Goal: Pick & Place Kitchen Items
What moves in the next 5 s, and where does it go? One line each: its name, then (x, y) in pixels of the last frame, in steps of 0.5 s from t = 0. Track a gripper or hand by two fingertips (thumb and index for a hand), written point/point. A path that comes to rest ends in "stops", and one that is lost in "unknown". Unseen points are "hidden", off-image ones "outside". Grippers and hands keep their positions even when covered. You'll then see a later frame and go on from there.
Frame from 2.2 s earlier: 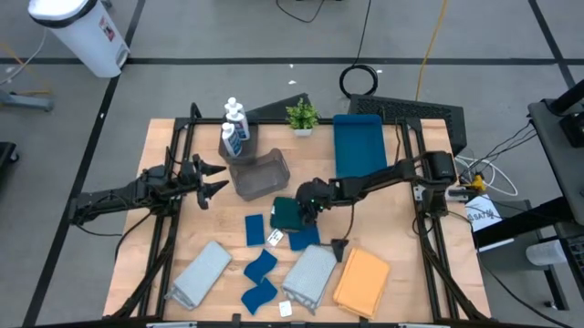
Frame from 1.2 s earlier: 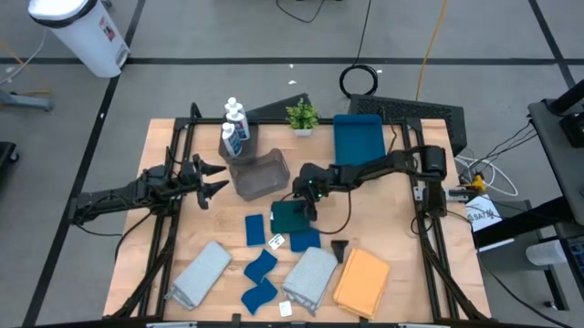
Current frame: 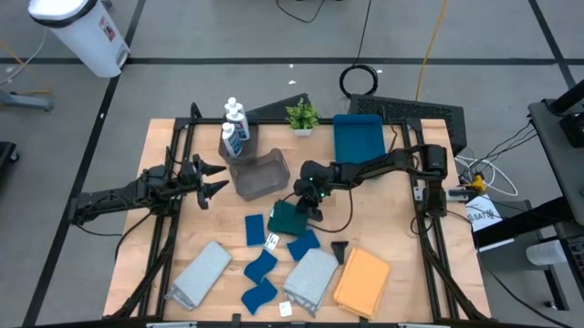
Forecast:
dark green cloth: (288, 219) (300, 202) (325, 173) (352, 139) (360, 134) (360, 141) (360, 142) stops
robot's right gripper: (294, 209)/(293, 209) (303, 197)/(303, 197) (328, 170)/(328, 170) (360, 133)/(360, 133) (355, 133)/(355, 133) (368, 140)/(368, 140) (366, 141)/(370, 138) (357, 140)/(370, 132) (351, 140)/(364, 130) (345, 147)/(355, 135) (338, 215)/(337, 200)

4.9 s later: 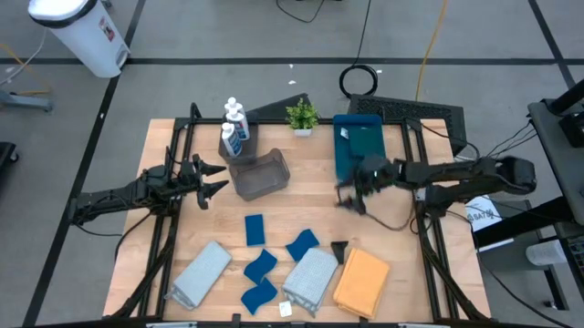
folded orange cloth: (361, 282) (361, 282) (361, 282) (361, 282) (361, 285) (360, 287) (362, 274) (365, 247) (365, 223) (360, 198) (359, 176)
robot's right gripper: (334, 204)/(333, 189) (367, 250)/(367, 235) (372, 258)/(374, 244) (373, 268)/(373, 255) (370, 272)/(371, 262) (368, 265)/(368, 262) (374, 259)/(374, 259) (381, 223)/(381, 223) (377, 201)/(377, 201) (372, 174)/(372, 174) (359, 155)/(359, 155)

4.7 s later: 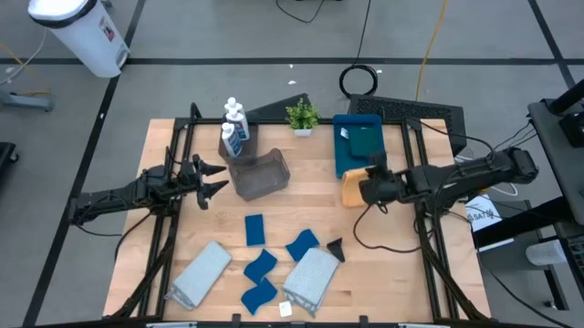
folded orange cloth: (359, 188) (359, 167) (360, 147) (362, 153) (360, 157) (359, 154) (358, 149) stops
human hand on the right: outside outside outside outside outside outside (397, 323)/(401, 310) (390, 316)/(395, 300) (390, 313)/(396, 297) (398, 320)/(406, 303) (396, 324)/(403, 312)
robot's right gripper: (366, 168)/(366, 167) (359, 148)/(359, 147) (368, 131)/(368, 131) (369, 142)/(369, 142) (372, 144)/(372, 144) (364, 134)/(364, 134) (359, 128)/(359, 128) (357, 131)/(357, 131) (356, 128)/(356, 126) (356, 120)/(358, 110) (349, 123)/(354, 113)

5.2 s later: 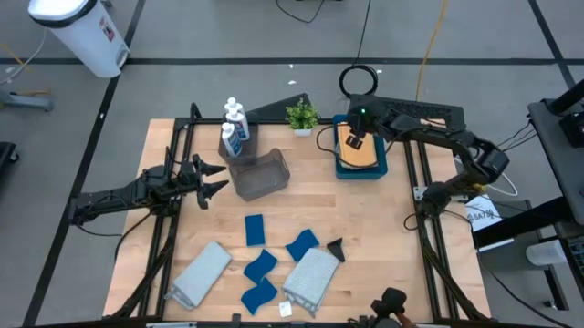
robot's right gripper: (349, 122)/(353, 116) (354, 123)/(355, 122) (355, 130)/(355, 130) (352, 130)/(352, 129) (353, 158)/(353, 158) (352, 154)/(352, 153) (344, 161)/(344, 161) (332, 189)/(332, 189) (328, 216)/(328, 215) (327, 235)/(326, 234) (338, 248)/(334, 237)

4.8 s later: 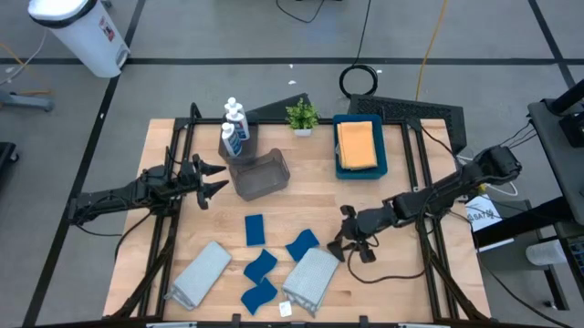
black triangular piece: (337, 249) (337, 249) (337, 249) (339, 243) (343, 214) (381, 166) (408, 155) (421, 151) stops
robot's right gripper: (337, 250)/(334, 240) (337, 247)/(333, 236) (334, 246)/(331, 236) (335, 241)/(335, 240) (343, 206)/(343, 206) (390, 148)/(390, 148) (429, 144)/(429, 144) (429, 147)/(433, 147) (411, 137)/(423, 136) (348, 169)/(352, 159) (328, 217)/(328, 204)

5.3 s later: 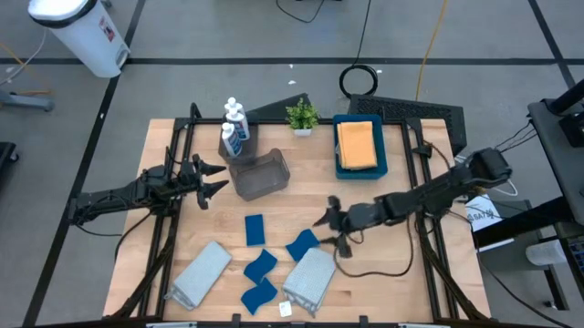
folded grey cloth: (310, 280) (310, 280) (310, 280) (310, 280) (310, 280) (308, 283) (305, 284) (308, 282) (318, 257) (321, 245) (325, 234)
wavy blue sponge: (302, 244) (302, 244) (301, 234) (300, 224) stops
robot's right gripper: (314, 240)/(312, 226) (303, 245)/(300, 232) (300, 220)/(301, 207) (315, 244)/(315, 231) (329, 262)/(329, 252) (324, 272)/(323, 263) (319, 256)/(319, 251) (319, 253)/(319, 253) (331, 226)/(331, 226) (340, 212)/(340, 212) (339, 207)/(339, 207)

